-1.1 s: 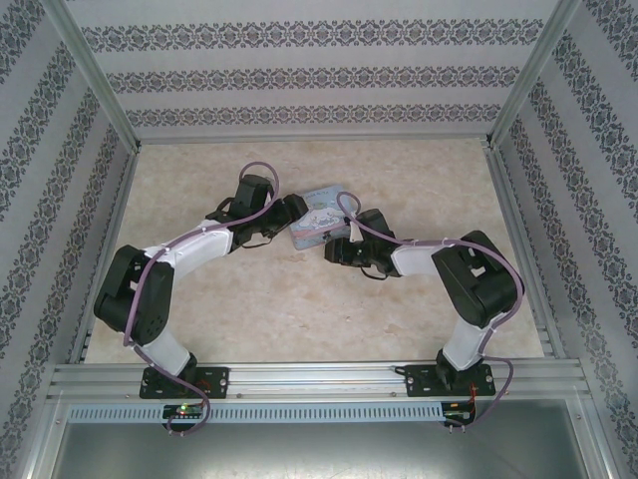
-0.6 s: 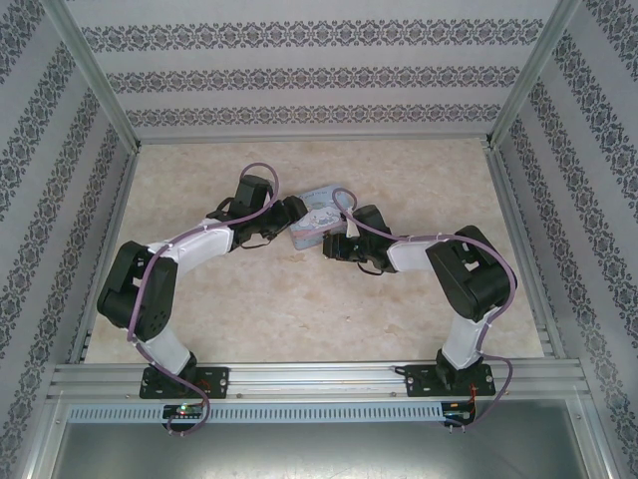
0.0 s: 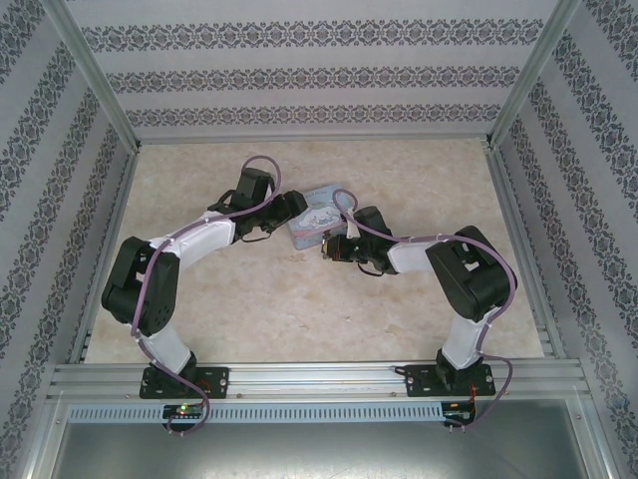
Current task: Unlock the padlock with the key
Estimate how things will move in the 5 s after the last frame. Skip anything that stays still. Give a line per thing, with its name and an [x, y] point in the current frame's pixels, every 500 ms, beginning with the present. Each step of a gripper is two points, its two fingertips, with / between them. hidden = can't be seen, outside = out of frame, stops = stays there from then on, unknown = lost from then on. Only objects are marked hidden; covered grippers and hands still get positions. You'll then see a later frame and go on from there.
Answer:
light blue cartoon tin box: [319, 217] [320, 217] [320, 216] [321, 214] [323, 211] [327, 209] [326, 205] [326, 205] [327, 216] stops
small blue padlock: [326, 239] [327, 241] [327, 241] [328, 239] [333, 235] [343, 229] [347, 218] [361, 216] [368, 260] [374, 262] [374, 262]
small silver keys: [325, 253] [326, 254] [324, 253] [325, 252] [328, 245] [338, 239] [343, 227] [356, 224] [360, 264] stops
robot's left gripper: [286, 218]/[304, 206] [283, 224]/[307, 223] [283, 224]/[306, 225] [285, 225]/[307, 225] [290, 223]/[311, 223] [297, 223]/[317, 222] [300, 221]/[319, 220] [298, 220]/[321, 220] [291, 230]/[320, 231] [217, 202]/[256, 199] [158, 238]/[196, 232]
robot's right gripper: [328, 249]/[328, 249] [330, 248]/[330, 248] [328, 248]/[329, 248] [325, 245]/[325, 245] [336, 235]/[337, 235] [347, 229]/[347, 229] [350, 219]/[350, 219] [363, 215]/[364, 215] [367, 254]/[374, 261] [395, 209]/[418, 227] [423, 217]/[458, 224]

